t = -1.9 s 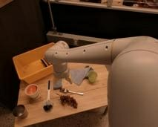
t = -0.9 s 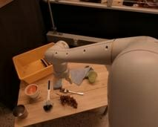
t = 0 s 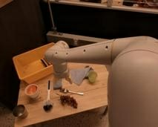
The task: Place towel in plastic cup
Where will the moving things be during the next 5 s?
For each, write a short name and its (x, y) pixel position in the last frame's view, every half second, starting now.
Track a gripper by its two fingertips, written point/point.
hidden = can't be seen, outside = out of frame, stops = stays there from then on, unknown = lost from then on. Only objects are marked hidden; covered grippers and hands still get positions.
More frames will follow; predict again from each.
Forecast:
robot's right gripper: (56, 84)/(71, 82) (56, 84)/(71, 82) (56, 84)/(71, 82) (56, 84)/(71, 82) (57, 78)/(73, 76) (64, 66)/(79, 65) (66, 64)/(80, 63) (67, 64)/(80, 64) (67, 66)/(79, 66) (65, 68)/(76, 67) (68, 69)/(79, 68)

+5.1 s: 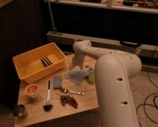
gray-blue towel: (78, 75) (78, 76) (76, 76) (71, 77) (71, 77) (70, 77) (70, 77) (70, 77) (70, 77) (70, 77) (69, 77)
robot's right gripper: (69, 70)/(80, 69) (72, 73)/(83, 72) (71, 76)/(82, 75) (73, 77)/(76, 76) (73, 77)/(74, 77) (73, 73)/(74, 73) (71, 66)/(81, 67) (70, 67)/(85, 68) (71, 74)/(85, 75) (71, 75)/(84, 77) (76, 75)/(81, 76)

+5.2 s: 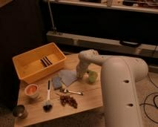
gray-blue towel: (69, 77) (66, 76) (68, 73) (81, 67) (95, 61) (96, 67) (97, 72) (97, 74) (96, 74) (94, 74) (92, 75)
robot's right gripper: (76, 76)/(80, 76) (72, 73)/(73, 73) (71, 65)/(72, 65) (84, 60)/(85, 60) (101, 52)/(102, 52) (104, 54)/(105, 54) (101, 60)/(102, 60) (100, 62)/(102, 63) (99, 63)/(100, 63) (97, 63)/(98, 63) (95, 64)/(96, 64)

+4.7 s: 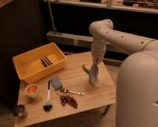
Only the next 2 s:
gray-blue towel: (94, 74) (92, 75) (91, 76) (92, 76) (94, 76)
robot's right gripper: (96, 63)/(97, 63) (94, 65)/(95, 65) (95, 68)/(96, 68) (97, 71)/(98, 71) (102, 73)/(103, 73)

